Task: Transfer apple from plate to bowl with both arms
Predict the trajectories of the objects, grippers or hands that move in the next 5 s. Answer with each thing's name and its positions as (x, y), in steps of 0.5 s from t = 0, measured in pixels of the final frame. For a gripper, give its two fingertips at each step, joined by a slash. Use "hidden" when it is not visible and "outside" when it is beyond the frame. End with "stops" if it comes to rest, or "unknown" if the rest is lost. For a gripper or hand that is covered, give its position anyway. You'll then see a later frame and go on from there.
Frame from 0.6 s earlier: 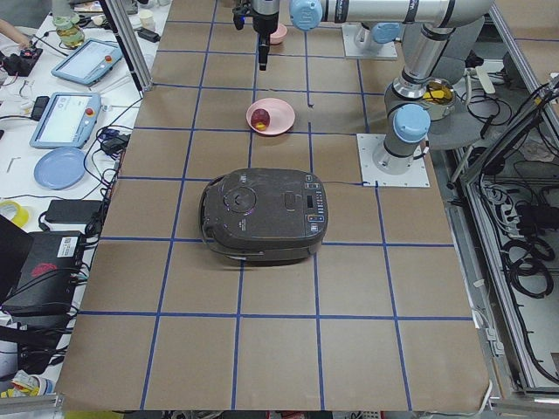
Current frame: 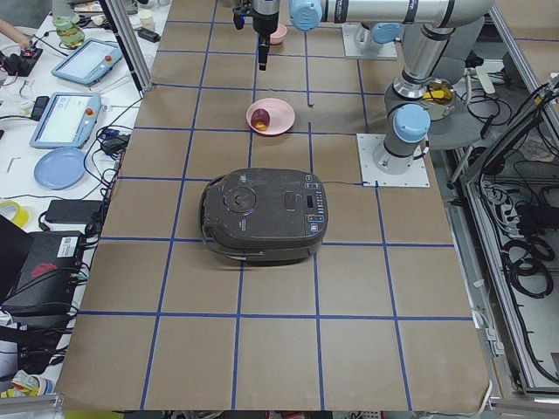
red apple: (260, 119) (260, 119) (260, 119) (260, 119) (260, 119) (260, 119) (260, 119) (260, 119) (260, 117) (257, 109) (256, 100)
left gripper: (263, 70)/(263, 65) (262, 70)/(262, 65) (261, 71)/(261, 65) (259, 72)/(260, 65) (259, 72)/(260, 65) (258, 83)/(259, 77) (257, 96)/(257, 90) (257, 111)/(257, 104) (256, 122)/(257, 114) (255, 113)/(255, 106) (255, 104)/(255, 97)
right gripper: outside outside outside outside outside outside outside outside (279, 34)/(278, 29) (275, 38)/(275, 34) (273, 42)/(273, 39)

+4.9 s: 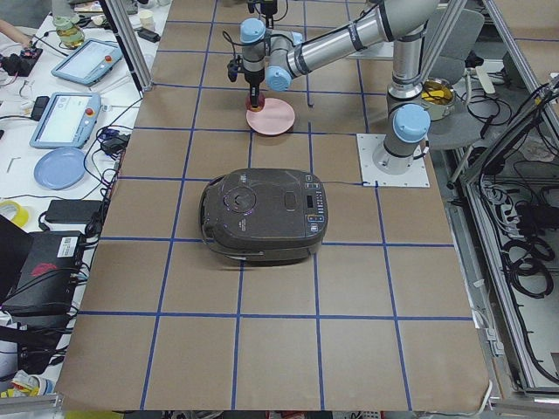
red apple: (255, 102) (259, 91) (264, 79) (267, 64) (270, 64) (274, 64) stops
left gripper: (254, 106)/(254, 99) (259, 94)/(259, 87) (264, 82)/(264, 75) (268, 67)/(268, 60) (271, 66)/(271, 60) (274, 66)/(274, 60) (274, 65)/(274, 59) (269, 66)/(269, 59) (263, 70)/(263, 64) (258, 74)/(258, 68) (257, 76)/(258, 69)
right gripper: (273, 41)/(273, 38) (274, 49)/(274, 46) (276, 57)/(276, 54) (276, 54)/(276, 49) outside outside outside outside outside outside outside

